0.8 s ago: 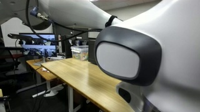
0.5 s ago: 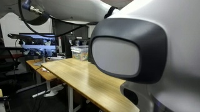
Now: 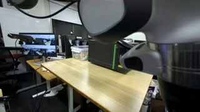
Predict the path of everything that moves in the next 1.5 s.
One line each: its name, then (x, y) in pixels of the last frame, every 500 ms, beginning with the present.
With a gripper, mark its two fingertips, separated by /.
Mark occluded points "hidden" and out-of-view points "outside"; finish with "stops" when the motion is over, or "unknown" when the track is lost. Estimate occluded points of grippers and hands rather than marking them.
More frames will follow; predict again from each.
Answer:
gripper: outside (181, 74)/(181, 74) (140, 55)/(141, 55) (132, 55)/(134, 54)

